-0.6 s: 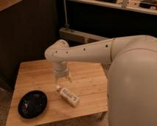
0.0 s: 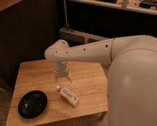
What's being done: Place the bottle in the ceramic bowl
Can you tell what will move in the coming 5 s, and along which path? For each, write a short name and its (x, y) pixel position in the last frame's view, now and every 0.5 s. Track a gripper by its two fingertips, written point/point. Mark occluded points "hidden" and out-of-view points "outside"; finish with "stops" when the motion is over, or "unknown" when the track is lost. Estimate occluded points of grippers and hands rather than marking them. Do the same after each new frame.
white plastic bottle: (69, 97) (69, 97) (69, 97) (69, 97) (69, 97) (69, 97) (69, 97) (69, 97) (64, 95) (50, 96) (43, 100)
robot's right gripper: (56, 82)/(71, 80) (56, 82)/(71, 80) (56, 82)/(71, 80) (56, 82)/(71, 80) (58, 87)/(72, 85) (59, 92)/(73, 88) (61, 95)/(73, 91) (66, 95)/(69, 94) (64, 91)/(65, 91) (50, 92)/(51, 92) (38, 96)/(46, 95)

